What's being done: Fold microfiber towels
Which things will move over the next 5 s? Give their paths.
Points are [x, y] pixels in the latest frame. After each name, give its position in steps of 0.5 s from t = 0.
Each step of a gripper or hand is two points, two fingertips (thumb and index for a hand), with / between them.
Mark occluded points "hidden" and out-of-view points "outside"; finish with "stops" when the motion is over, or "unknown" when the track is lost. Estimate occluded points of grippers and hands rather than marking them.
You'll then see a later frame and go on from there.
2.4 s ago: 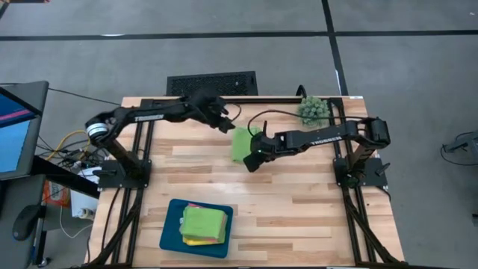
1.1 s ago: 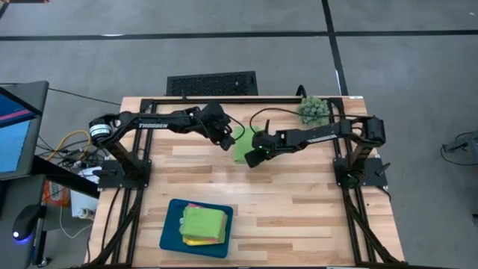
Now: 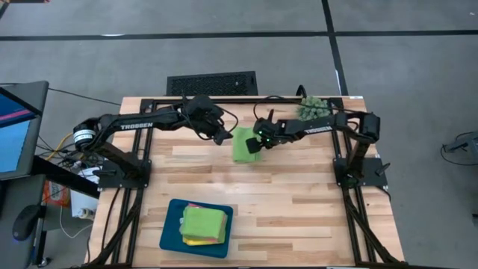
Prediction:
green microfiber towel: [246, 145] [237, 150] [227, 155] [219, 163] [211, 191] [198, 226] [204, 231] [203, 232] [203, 234] [202, 225] [201, 226]
robot's left gripper: [231, 135]/[232, 136] [229, 136]/[230, 137] [210, 136]/[210, 137] [175, 117]/[175, 117] [164, 124]/[164, 124] [164, 127]/[164, 127] [163, 124]/[163, 124] stops
robot's right gripper: [252, 147]/[263, 143] [257, 148]/[262, 147] [246, 146]/[246, 146] [222, 161]/[222, 161] [214, 189]/[214, 188] [197, 225]/[197, 225] [205, 233]/[205, 232] [205, 238]/[205, 238] [202, 231]/[202, 231] [203, 214]/[203, 214] [201, 210]/[201, 210]

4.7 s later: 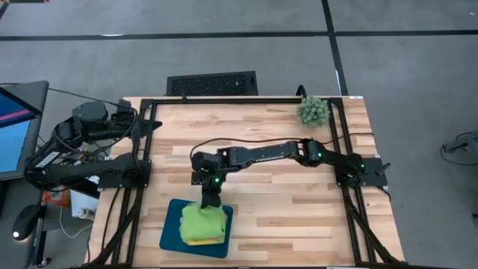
robot's left gripper: [163, 123]/[163, 123] [163, 122]/[163, 122] [162, 121]/[162, 121] [162, 124]/[162, 124] [161, 128]/[161, 128] [160, 128]/[160, 128] [161, 130]/[161, 130] [161, 129]/[161, 129] [161, 128]/[161, 128] [161, 128]/[161, 128] [149, 120]/[150, 120]
robot's right gripper: [203, 210]/[203, 209] [197, 217]/[197, 217] [203, 210]/[203, 209] [205, 203]/[206, 199] [183, 210]/[183, 204] [197, 210]/[197, 210] [192, 212]/[192, 212] [189, 221]/[190, 220] [189, 226]/[189, 225] [187, 203]/[187, 201] [265, 139]/[265, 138]

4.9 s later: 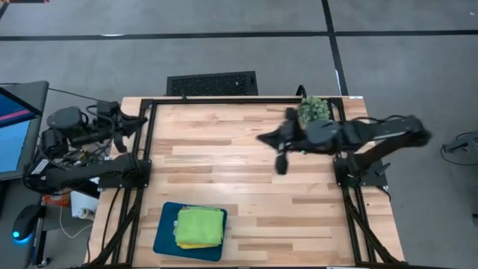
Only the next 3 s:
human hand: outside outside outside outside outside [1, 238]/[14, 237] [19, 216]/[38, 218]
robot's left gripper: [150, 119]/[150, 119] [168, 133]/[168, 133] [162, 140]/[162, 140] [176, 157]/[176, 157] [185, 164]/[185, 164] stops
robot's right gripper: [252, 141]/[253, 140] [297, 131]/[298, 130] [302, 137]/[302, 136] [299, 141]/[300, 140] stops

